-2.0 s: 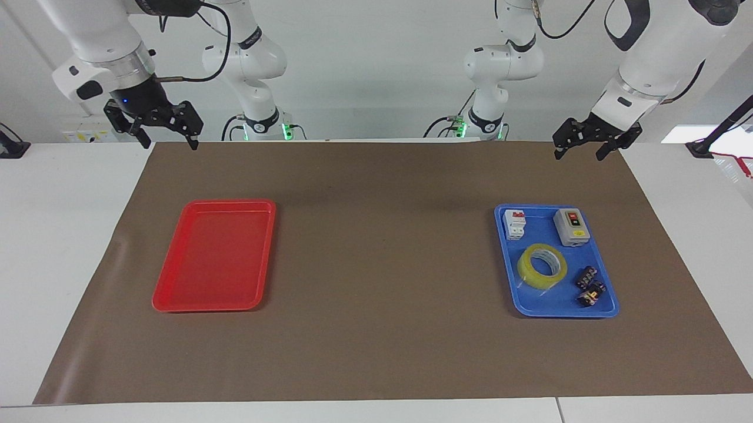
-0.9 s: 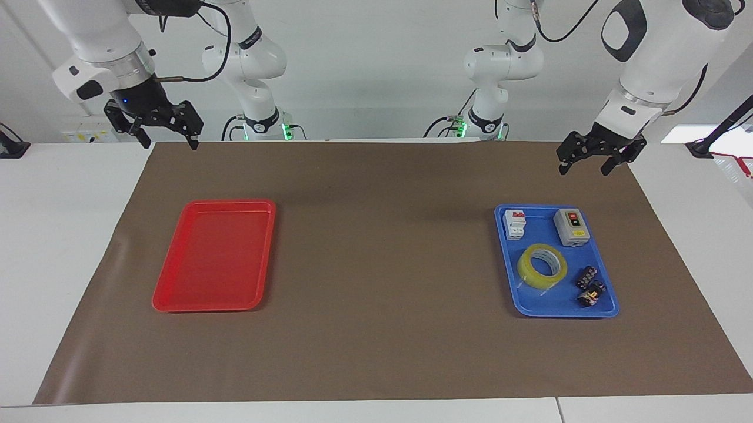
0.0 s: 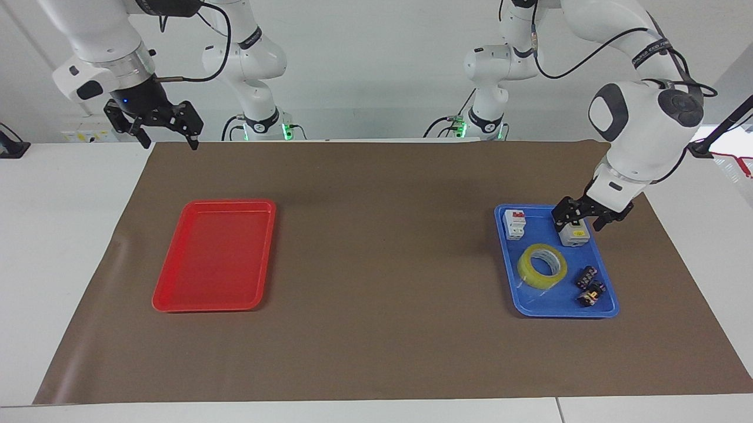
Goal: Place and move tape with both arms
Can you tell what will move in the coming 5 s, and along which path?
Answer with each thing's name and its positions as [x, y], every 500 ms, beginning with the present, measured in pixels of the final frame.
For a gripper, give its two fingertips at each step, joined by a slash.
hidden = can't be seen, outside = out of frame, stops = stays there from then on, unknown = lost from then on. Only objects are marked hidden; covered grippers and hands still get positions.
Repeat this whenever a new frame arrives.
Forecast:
yellow tape roll: [542, 266] [542, 266] [542, 266] [542, 266] [541, 266] [546, 254] [522, 240] [456, 233] [396, 234] [373, 242] [375, 242]
robot's left gripper: [562, 228]/[598, 227] [553, 250]/[586, 248] [549, 261]/[581, 259] [544, 265]/[572, 263] [556, 266]/[563, 266] [559, 260]/[566, 260] [545, 239]/[552, 239] [463, 229]/[470, 228] [406, 232]/[413, 230] [385, 240]/[391, 238] [386, 241]/[393, 238]

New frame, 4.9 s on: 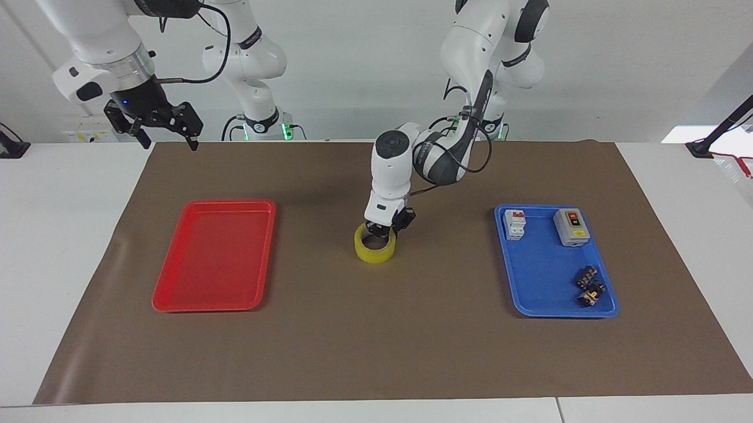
yellow tape roll: [375, 242] [375, 242] [375, 242] [375, 242] [375, 242] [375, 242] [375, 242] [375, 242] [375, 242] [372, 241] [344, 239]
robot's left gripper: [386, 241]/[393, 238] [380, 243]/[400, 236] [403, 233]/[433, 221] [478, 228]/[510, 218] [541, 209]/[574, 203] [574, 182]/[608, 177] [580, 170]/[615, 166] stops
robot's right gripper: [149, 145]/[193, 147] [149, 145]/[193, 147] [150, 154]/[195, 156] [206, 168]/[248, 167] [305, 204]/[343, 201] [324, 222]/[359, 218] [340, 239]/[372, 233] [340, 243]/[370, 236] [344, 246]/[368, 241] [352, 246]/[359, 244] [338, 243]/[346, 241]

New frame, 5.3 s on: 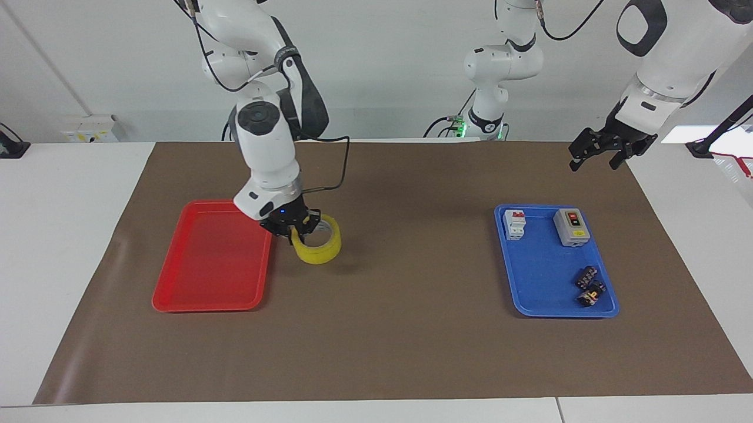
yellow tape roll: [316, 239] [239, 249] [214, 250] [222, 248] [223, 251] stops
robot's right gripper: [294, 242]/[303, 242] [213, 252]/[222, 252] [188, 255]/[196, 254] [199, 254]/[207, 252] [200, 255]/[208, 254] [192, 255]/[216, 252] [178, 248]/[215, 246] [148, 191]/[190, 194] [132, 144]/[177, 148] stops

